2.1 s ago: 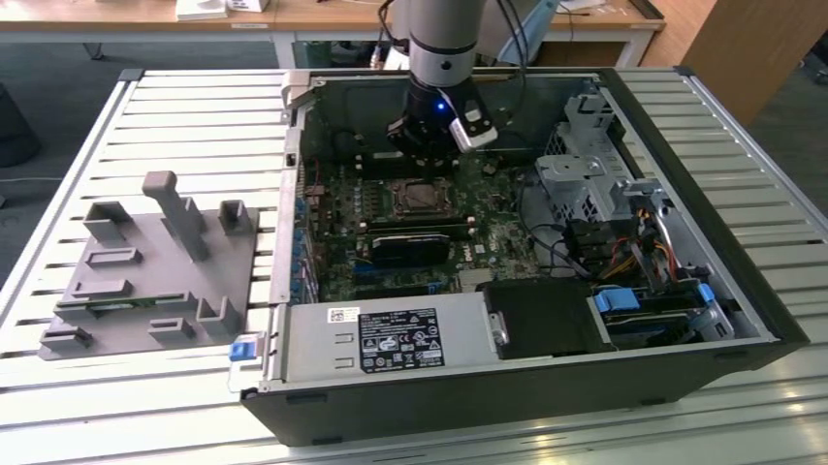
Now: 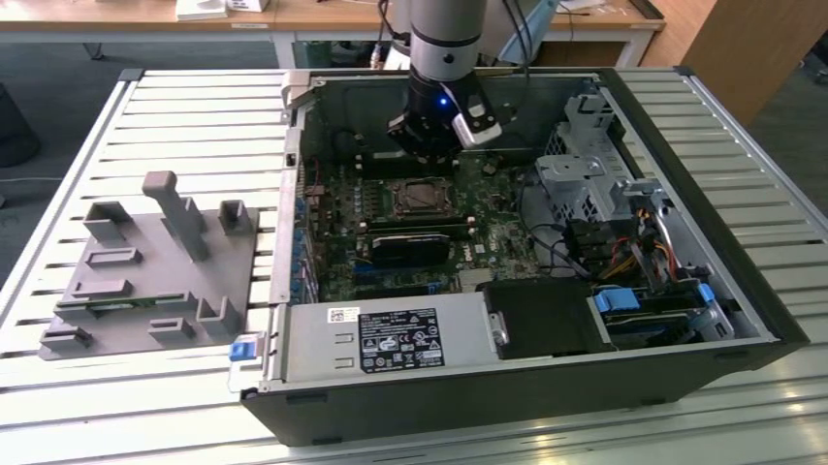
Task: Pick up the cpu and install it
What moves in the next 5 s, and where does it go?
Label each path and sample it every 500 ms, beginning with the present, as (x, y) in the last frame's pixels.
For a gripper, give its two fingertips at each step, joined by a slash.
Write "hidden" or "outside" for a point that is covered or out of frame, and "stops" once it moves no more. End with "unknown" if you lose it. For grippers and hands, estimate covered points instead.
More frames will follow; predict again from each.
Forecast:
gripper: (429, 180)/(428, 180) (429, 181)/(429, 181) (430, 183)/(429, 183) (430, 185)/(430, 185) (431, 185)/(430, 185) (431, 176)/(431, 176) (432, 169)/(432, 169) (433, 175)/(433, 175) (434, 185)/(434, 185) (434, 194)/(434, 194) (435, 201)/(435, 201)

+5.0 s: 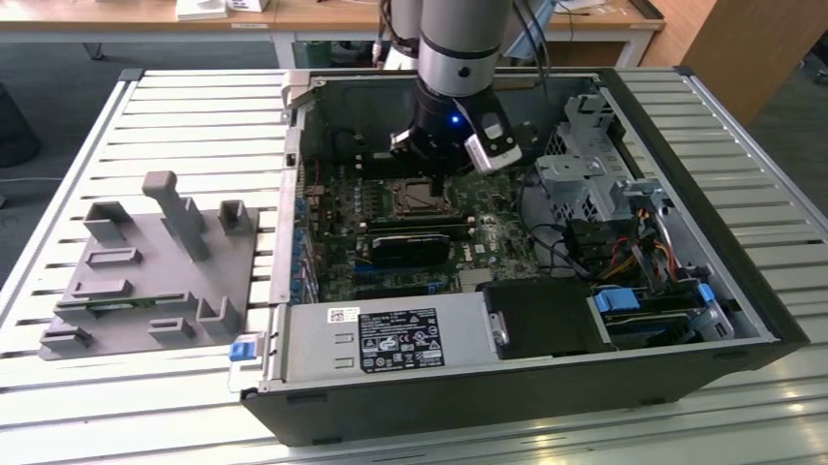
gripper: (435, 201)/(435, 201) (434, 205)/(433, 205) (425, 206)/(424, 206) (421, 209)/(421, 209) (419, 212)/(418, 212) (417, 216)/(417, 216) (417, 219)/(417, 219) (416, 219)/(416, 219) (410, 220)/(410, 220) stops

